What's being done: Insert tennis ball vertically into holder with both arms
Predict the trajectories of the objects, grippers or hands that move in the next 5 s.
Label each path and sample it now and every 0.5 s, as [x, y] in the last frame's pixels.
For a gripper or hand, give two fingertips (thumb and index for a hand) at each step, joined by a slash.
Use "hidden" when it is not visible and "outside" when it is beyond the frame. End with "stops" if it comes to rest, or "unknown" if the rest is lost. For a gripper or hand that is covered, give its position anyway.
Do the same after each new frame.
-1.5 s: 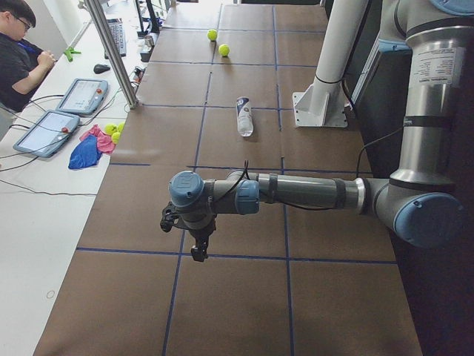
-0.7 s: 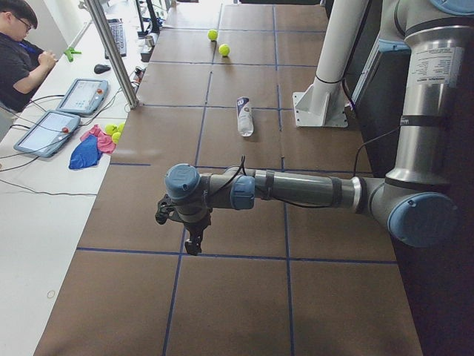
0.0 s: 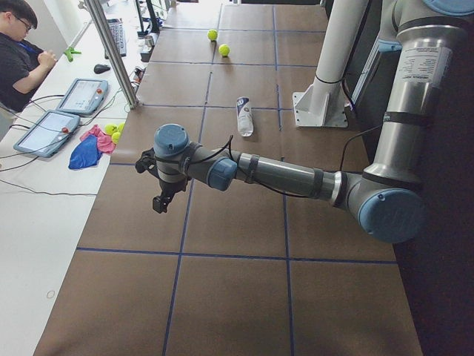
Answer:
clear tennis ball can: [244, 116] [244, 116] [244, 116] [244, 116] [244, 116] [244, 116] [244, 117] [245, 117] [245, 117] [240, 109] [233, 95]
robot's left gripper: [165, 209]/[182, 190] [166, 148]/[187, 139] [189, 105]/[208, 102] [214, 93]/[232, 91] [232, 94]/[248, 95] [237, 100]/[253, 101] [237, 104]/[253, 105] [236, 107]/[252, 109] [236, 110]/[251, 111] [235, 108]/[248, 109] [224, 85]/[237, 86]

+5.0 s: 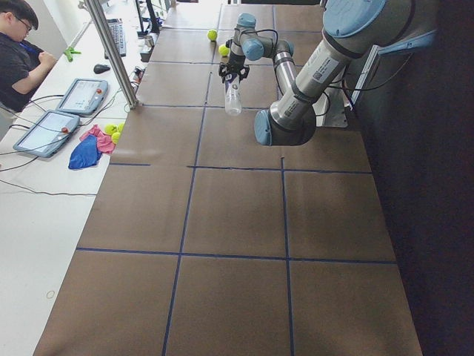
clear tennis ball can: [233, 94] [229, 80] [226, 66] [225, 73] [225, 81] [225, 87] [225, 92] stops
robot's left gripper: [223, 84]/[237, 85] [214, 57]/[229, 57] [215, 50]/[230, 49] [220, 54]/[235, 52] [218, 65]/[233, 62] [217, 73]/[232, 71] [217, 78]/[232, 75] [215, 79]/[231, 76] [215, 83]/[231, 80] stops
robot's right gripper: [229, 7]/[226, 2] [229, 7]/[226, 2] [229, 7]/[226, 2] [229, 7]/[226, 2] [229, 7]/[226, 2] [229, 7]/[226, 2] [229, 7]/[226, 2] [228, 7]/[225, 2] [224, 13]/[222, 7] [223, 28]/[220, 22] [224, 41]/[220, 34]

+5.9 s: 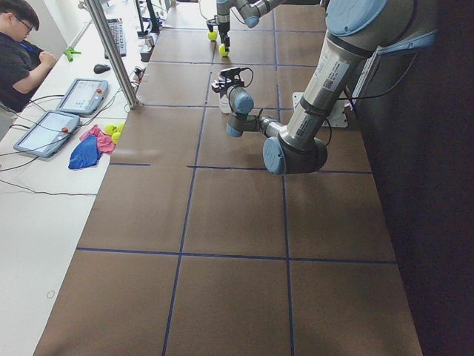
yellow tennis ball: [224, 50] [224, 50] [221, 47] [217, 42] [218, 46] [223, 54] [226, 61] [225, 63] [225, 89] [225, 108] [225, 108]
hand on the left: [46, 53]/[50, 56] [45, 53]/[50, 56] [46, 53]/[50, 56] [46, 53]/[51, 56] [38, 52]/[43, 55] [26, 49]/[29, 52] [16, 47]/[19, 50] [13, 47]/[17, 48] [18, 45]/[23, 45] [21, 44]/[27, 42] outside
robot's right gripper: [227, 54]/[223, 47] [229, 58]/[225, 51] [223, 54]/[220, 49] [218, 47]/[217, 43] [222, 51]/[222, 47] [228, 63]/[229, 58] [229, 71]/[230, 64] [229, 73]/[229, 66] [228, 73]/[229, 64] [225, 70]/[225, 60] [212, 53]/[210, 44]

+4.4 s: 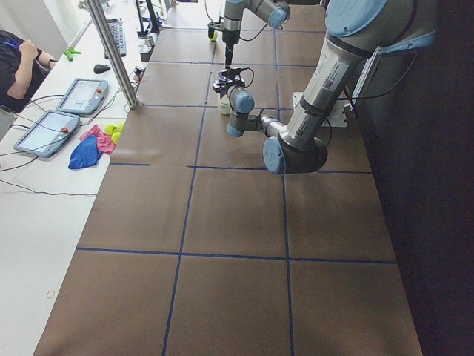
hand on the left: [21, 44]/[27, 42] outside outside outside outside outside outside outside outside [47, 52]/[53, 56] [46, 52]/[52, 56]
robot's right gripper: [227, 72]/[227, 62] [215, 58]/[214, 49] [206, 40]/[203, 31] [200, 28]/[195, 21] [202, 31]/[196, 24] [208, 35]/[203, 29] [215, 40]/[209, 34] [216, 43]/[212, 38] [211, 39]/[207, 35] [208, 38]/[206, 35] [217, 46]/[216, 41]

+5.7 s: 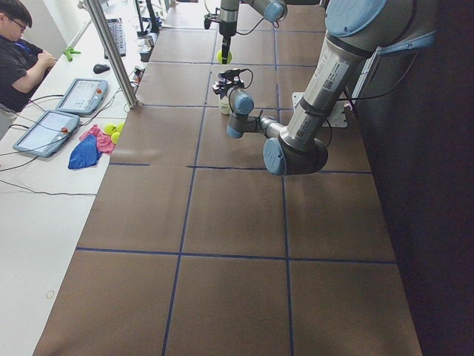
yellow tennis ball: [224, 56] [225, 65] [226, 76] [226, 92] [227, 97] stops
robot's left gripper: [217, 85]/[231, 81] [217, 85]/[231, 81] [217, 85]/[231, 81] [217, 85]/[231, 81] [215, 80]/[231, 76] [211, 71]/[228, 67] [191, 75]/[208, 71] [162, 93]/[180, 87] [146, 117]/[164, 108] [143, 155]/[157, 141] [158, 198]/[171, 179]
robot's right gripper: [225, 66]/[226, 59] [227, 71]/[228, 64] [227, 72]/[229, 63] [226, 72]/[228, 62] [218, 61]/[219, 52] [211, 47]/[209, 38] [208, 30]/[205, 22] [215, 11]/[211, 5] [231, 4]/outside [241, 4]/outside [241, 4]/outside

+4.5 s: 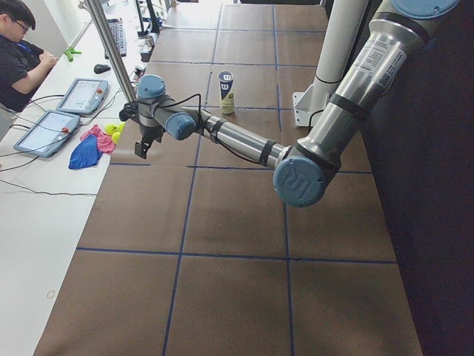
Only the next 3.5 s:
robot's left gripper: [144, 157]/[158, 143] [159, 200]/[172, 181] [194, 242]/[202, 218] [217, 261]/[221, 233] stops

